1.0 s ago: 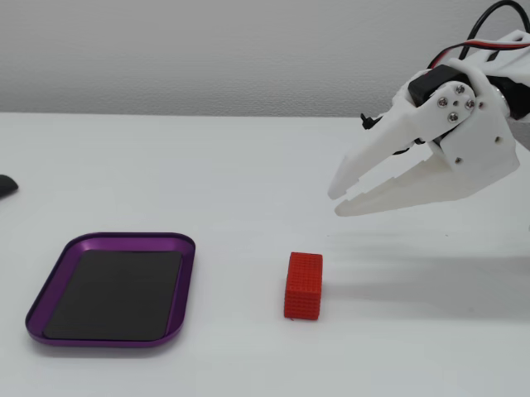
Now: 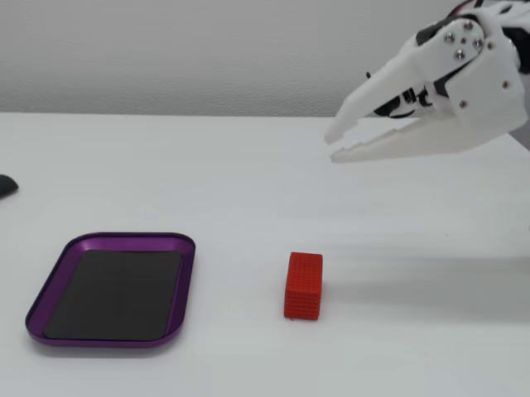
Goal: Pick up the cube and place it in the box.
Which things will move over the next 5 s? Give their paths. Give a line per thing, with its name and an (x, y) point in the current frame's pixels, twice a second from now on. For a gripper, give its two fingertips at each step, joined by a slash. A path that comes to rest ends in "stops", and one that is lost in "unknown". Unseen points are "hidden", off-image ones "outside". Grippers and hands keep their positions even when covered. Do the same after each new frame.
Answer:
red block: (303, 286) (303, 286) (303, 286) (303, 286) (303, 286) (296, 270) (259, 199) (221, 128) (153, 167) (115, 246) (100, 273)
white robot gripper: (327, 141)/(332, 158) (296, 178)/(331, 198) (266, 215)/(331, 237) (242, 248)/(330, 270) (249, 261)/(326, 278) (272, 259)/(316, 264) (237, 179)/(275, 204) (201, 100)/(234, 143) (132, 140)/(168, 180) (97, 221)/(140, 251) (105, 231)/(144, 260)

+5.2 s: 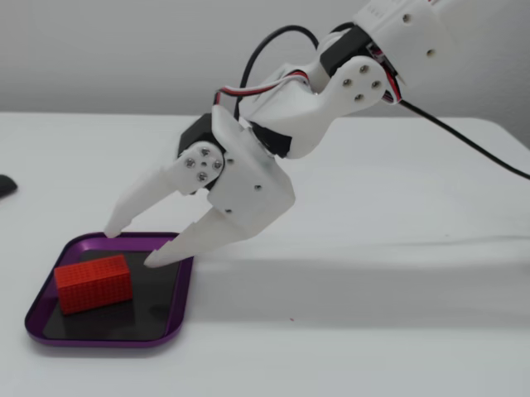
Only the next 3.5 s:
white robot gripper: (108, 235)/(146, 264) outside outside (304, 64)/(313, 118) (308, 163)/(327, 199) (315, 173)/(329, 201) (321, 182)/(330, 203) (325, 188)/(331, 204)

